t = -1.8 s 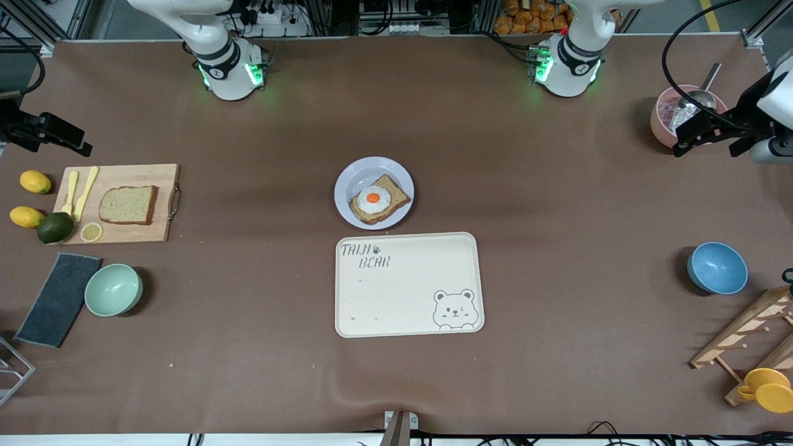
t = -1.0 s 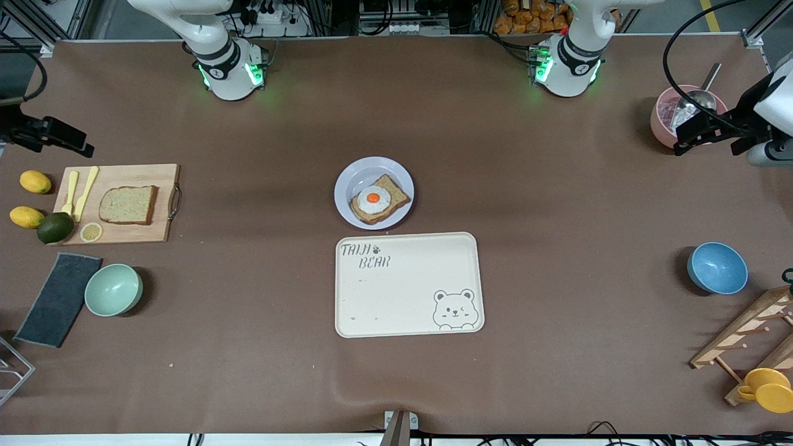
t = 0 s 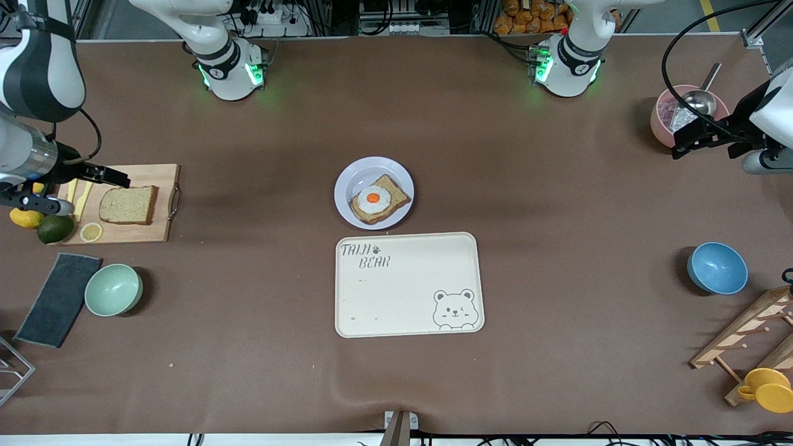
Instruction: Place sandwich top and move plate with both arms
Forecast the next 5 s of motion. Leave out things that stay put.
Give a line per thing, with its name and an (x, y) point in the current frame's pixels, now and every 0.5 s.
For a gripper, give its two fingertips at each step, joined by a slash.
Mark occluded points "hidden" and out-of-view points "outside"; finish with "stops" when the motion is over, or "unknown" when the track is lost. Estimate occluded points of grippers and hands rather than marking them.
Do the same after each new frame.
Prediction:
plain bread slice: (129, 204) (129, 204) (129, 204) (129, 204) (129, 204) (129, 204) (128, 204) (126, 205) (123, 206) (123, 207) (179, 208)
robot's right gripper: (87, 176)/(126, 183) (86, 177)/(121, 183) (73, 184)/(106, 187) (80, 195)/(111, 196) (88, 197)/(115, 199) (91, 198)/(118, 201) (99, 200)/(119, 202) (104, 201)/(118, 201) (106, 201)/(110, 201) (92, 203)/(96, 202) (92, 204)/(95, 203)

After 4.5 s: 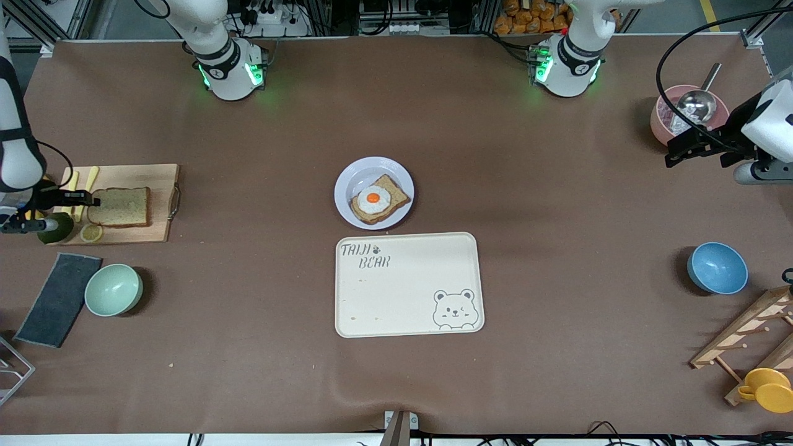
plain bread slice: (120, 207) (176, 208) (231, 209) (287, 210) (346, 199) (360, 194) (377, 190) stops
robot's right gripper: (93, 203)/(97, 202) (90, 204)/(94, 203) (157, 212)/(160, 210) (259, 219)/(261, 216) (320, 210)/(322, 207) (334, 204)/(337, 201) (353, 199)/(355, 196) (353, 201)/(360, 191) (335, 211)/(353, 186) (277, 231)/(297, 206) (196, 237)/(222, 212)

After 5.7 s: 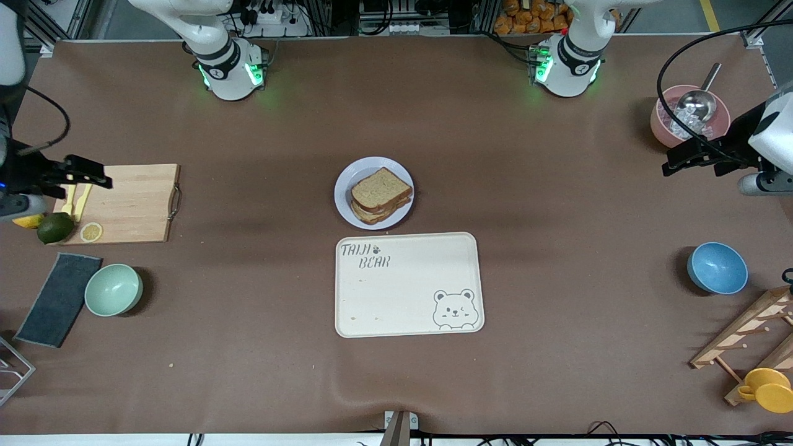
robot's left gripper: (666, 172)/(714, 171) (667, 172)/(714, 172) (667, 174)/(715, 173) (667, 175)/(714, 175) (666, 178)/(713, 177) (665, 179)/(713, 179) (610, 201)/(644, 201) (534, 208)/(557, 208) (495, 196)/(512, 202) (450, 192)/(464, 198) (425, 187)/(436, 194)
robot's right gripper: (69, 196)/(112, 185) (20, 153)/(67, 153) (10, 144)/(59, 144) (2, 145)/(52, 146) outside/(47, 147) outside/(43, 150) (7, 157)/(57, 156) stops

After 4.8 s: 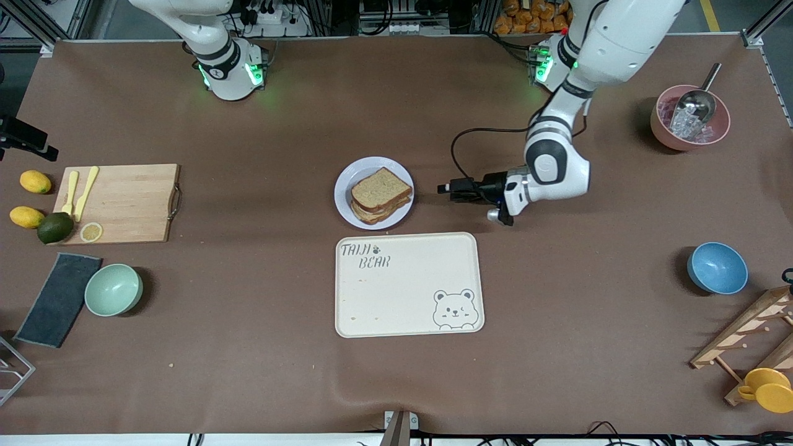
plain bread slice: (380, 191) (380, 191) (380, 191) (380, 191) (380, 191) (379, 191) (379, 193) (392, 207) (417, 242) (443, 281) (447, 291)
round white plate: (374, 193) (374, 193) (374, 193) (374, 193) (374, 193) (374, 194) (374, 195) (385, 210) (408, 245) (433, 283) (438, 293)
bread slice with fried egg: (379, 199) (379, 199) (379, 199) (379, 199) (379, 199) (379, 201) (379, 202) (391, 218) (415, 254) (441, 291) (446, 300)
robot's left gripper: (439, 190)/(451, 197) (421, 186)/(431, 192) (406, 174)/(413, 181) (406, 173)/(412, 179) (403, 178)/(407, 182) (400, 182)/(400, 182) (401, 184)/(402, 185) (406, 190)/(406, 190) (433, 224)/(433, 224) (459, 259)/(459, 259) (459, 270)/(459, 270)

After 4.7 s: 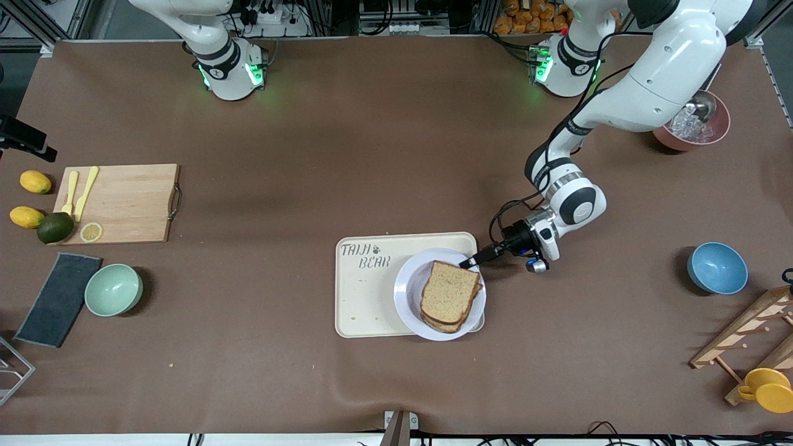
robot's left gripper: (461, 268)/(461, 268) (456, 267)/(456, 267) (453, 264)/(454, 264) (463, 260)/(467, 259) (470, 257)/(476, 255) (461, 242)/(476, 242) (446, 226)/(468, 227) (427, 218)/(440, 214) (427, 225)/(437, 227) (440, 236)/(456, 247) (443, 224)/(468, 238)

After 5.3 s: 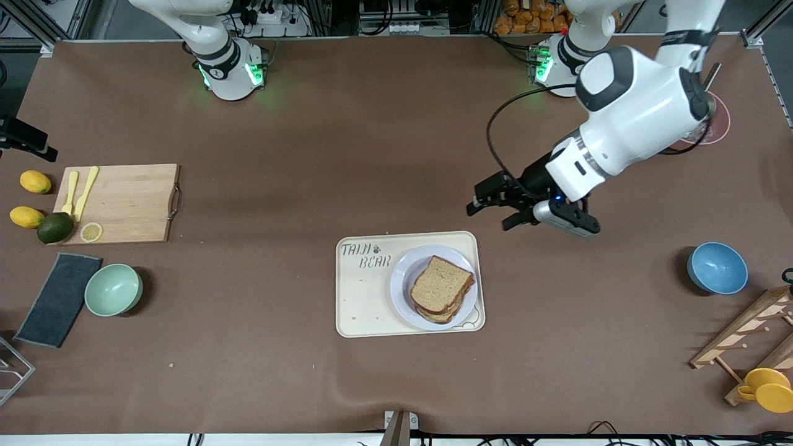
robot's left gripper: (468, 212)/(501, 226) (535, 197)/(577, 209) (598, 192)/(647, 200) (648, 196)/(701, 198) (661, 176)/(716, 175) (680, 156)/(735, 153) (678, 155)/(733, 153) (676, 155)/(731, 153) (677, 155)/(732, 153) (682, 155)/(737, 152) (684, 154)/(737, 151)

